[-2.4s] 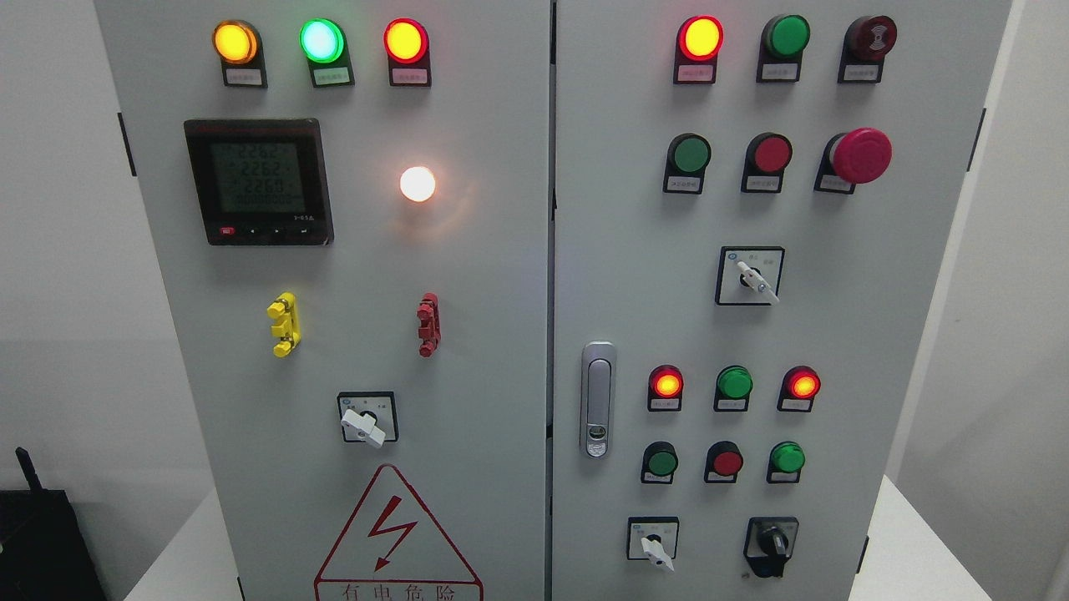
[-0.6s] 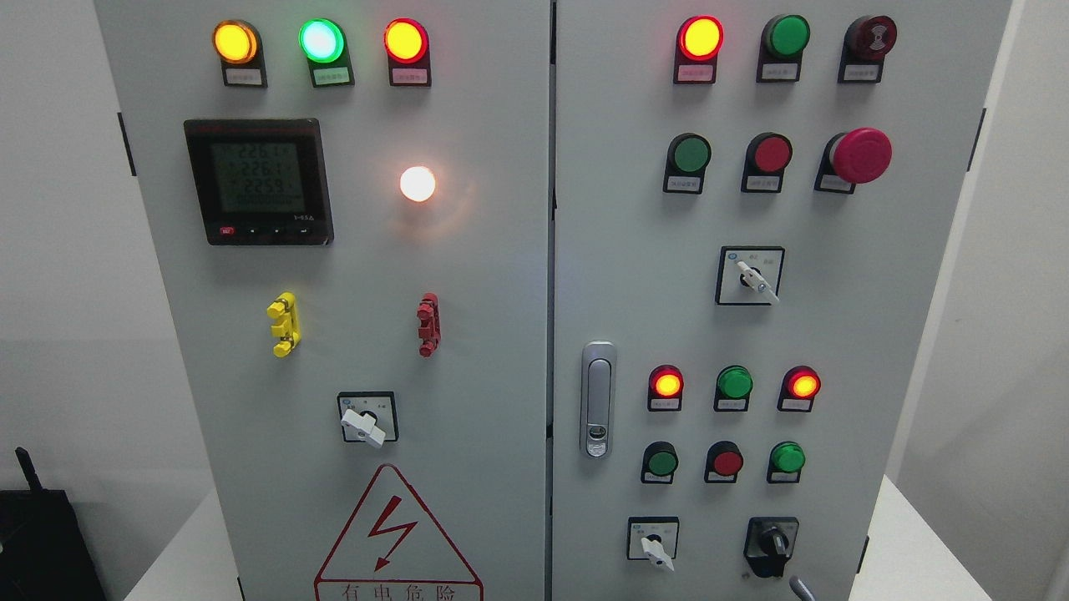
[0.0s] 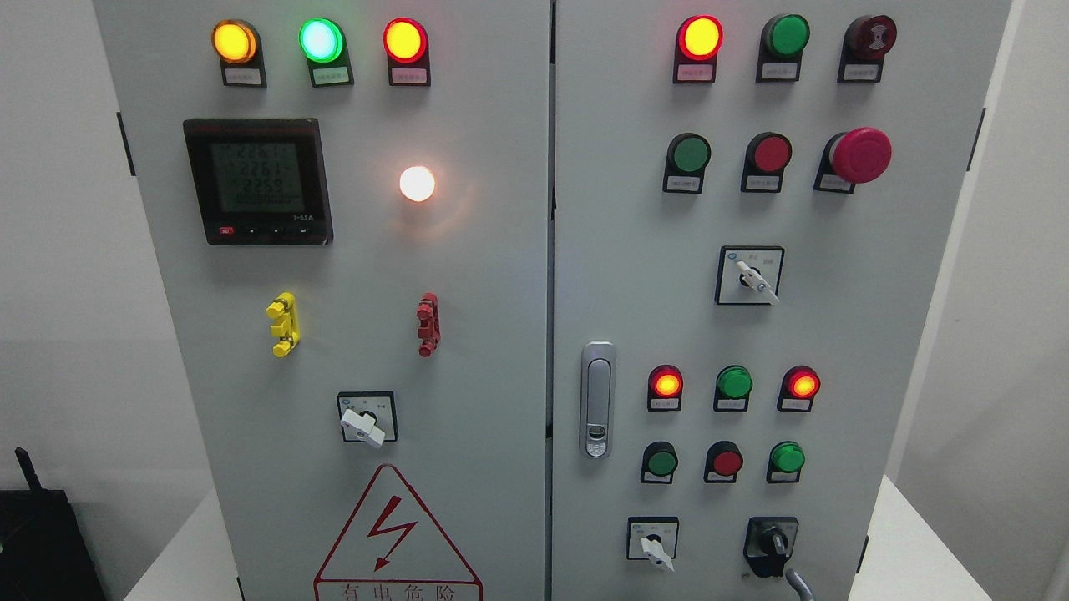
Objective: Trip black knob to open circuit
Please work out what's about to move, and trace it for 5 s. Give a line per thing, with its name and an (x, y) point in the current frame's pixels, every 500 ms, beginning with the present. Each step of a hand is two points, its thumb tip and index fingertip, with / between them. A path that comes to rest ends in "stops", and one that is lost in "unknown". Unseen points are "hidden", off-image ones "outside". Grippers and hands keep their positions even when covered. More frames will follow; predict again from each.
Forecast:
right robot hand: (778, 599)/(788, 573) (776, 599)/(786, 570) (773, 599)/(783, 569) (771, 599)/(779, 569) (768, 599)/(777, 569) (768, 599)/(777, 567) (765, 599)/(774, 566) (761, 599)/(770, 567) (757, 599)/(766, 568) stops

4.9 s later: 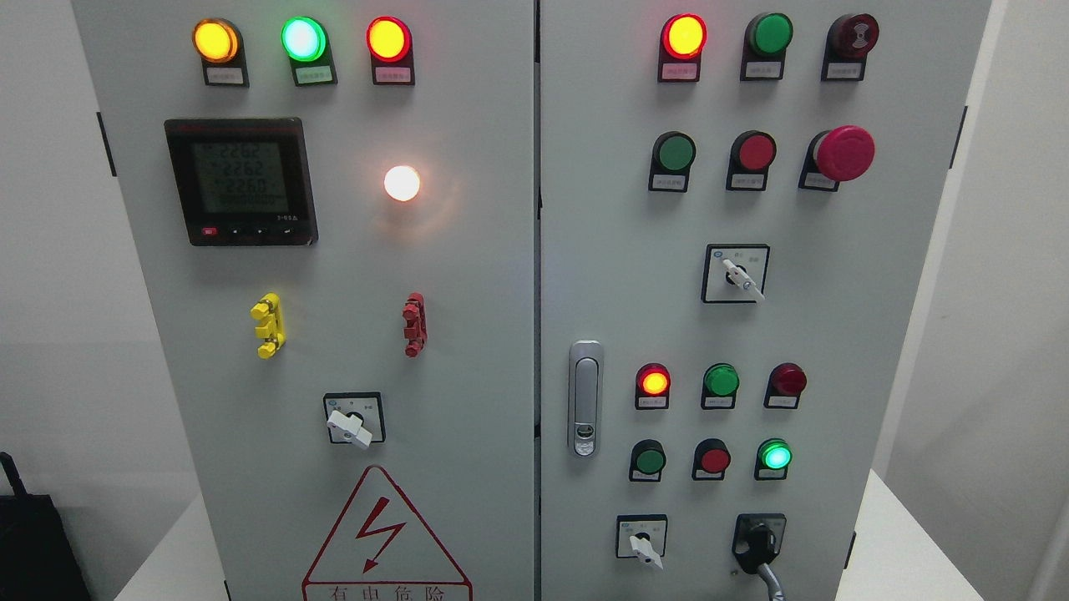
right robot hand: (752, 599)/(762, 566) (752, 599)/(762, 566) (753, 599)/(763, 566) (758, 599)/(767, 566) (767, 599)/(777, 563) (775, 599)/(783, 561) (778, 599)/(785, 567) outside outside outside outside

